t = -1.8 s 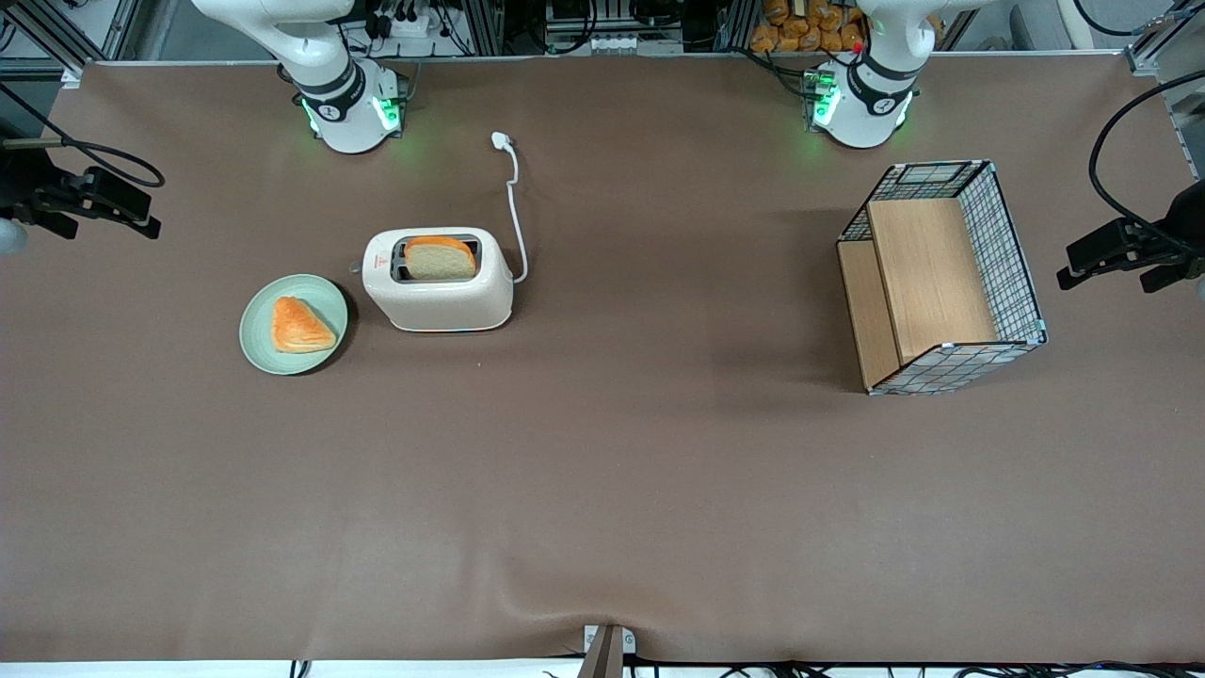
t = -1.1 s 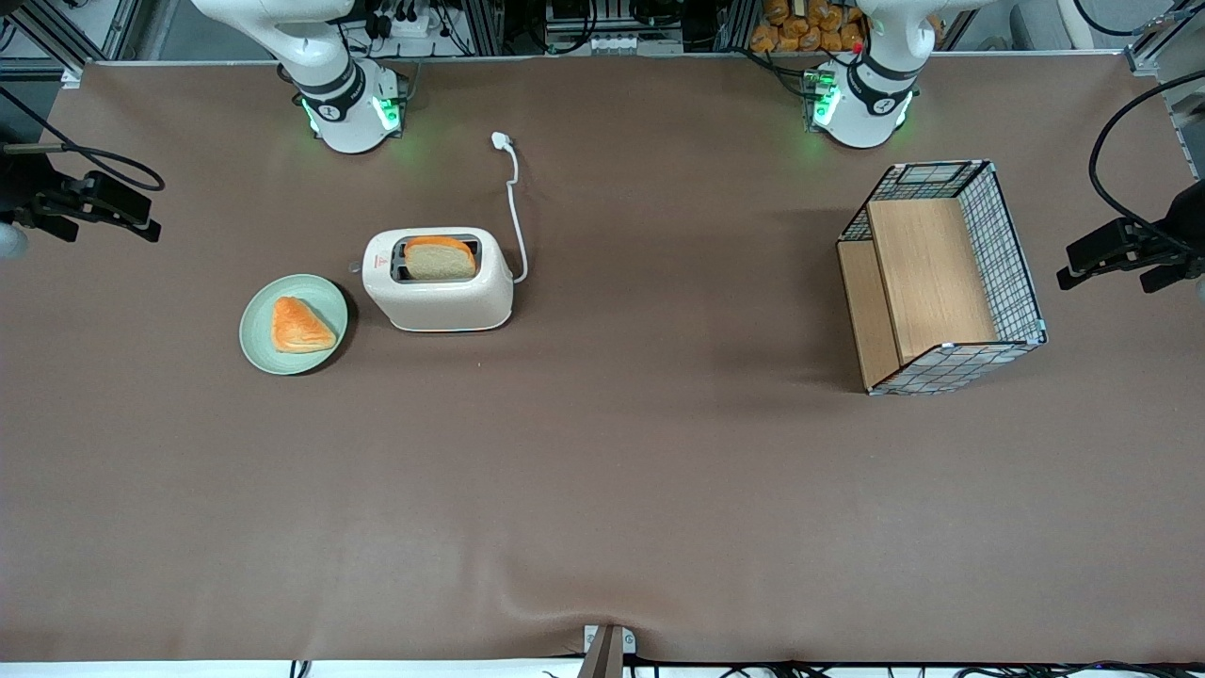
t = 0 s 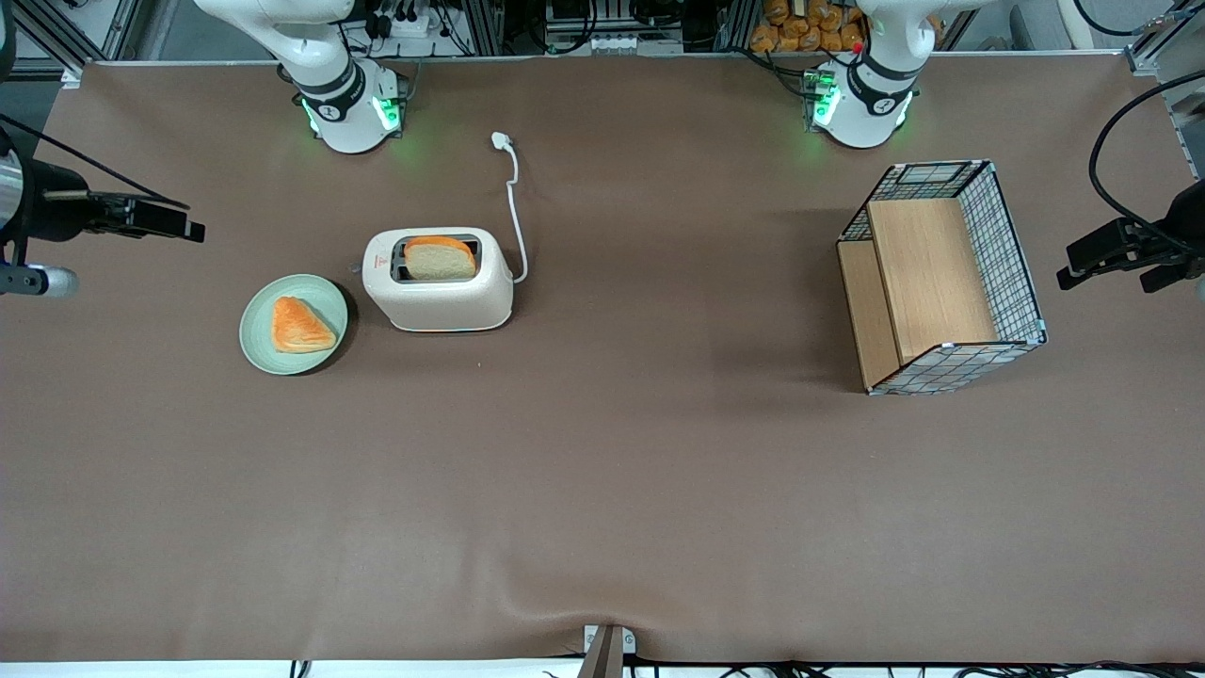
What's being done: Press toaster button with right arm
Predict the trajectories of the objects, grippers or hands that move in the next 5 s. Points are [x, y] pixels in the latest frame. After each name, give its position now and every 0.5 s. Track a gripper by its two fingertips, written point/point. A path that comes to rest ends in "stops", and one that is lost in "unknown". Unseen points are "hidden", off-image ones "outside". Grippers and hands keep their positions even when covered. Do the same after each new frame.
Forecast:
gripper: [146, 231]/[203, 234] [187, 232]/[236, 237] [229, 230]/[276, 234] [275, 235]/[314, 242] [307, 245]/[317, 247] [328, 260]/[328, 260] [353, 264]/[354, 264] [359, 263]/[360, 263] [358, 263]/[358, 264] [363, 270]/[363, 270] [366, 276]/[367, 276]

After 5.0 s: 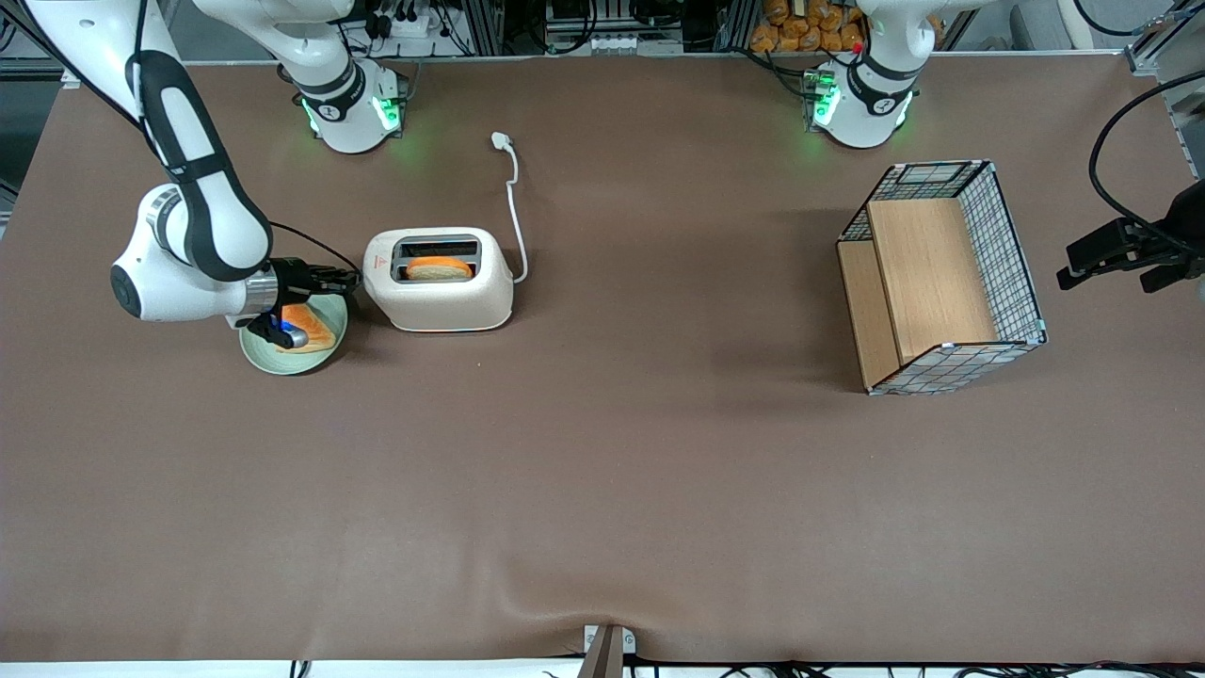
gripper: [366, 276]/[367, 276] [366, 276]/[367, 276] [347, 285]/[348, 285] [273, 298]/[299, 304] [170, 315]/[223, 317] [118, 311]/[183, 308] [98, 280]/[167, 278] [74, 234]/[147, 236] stops

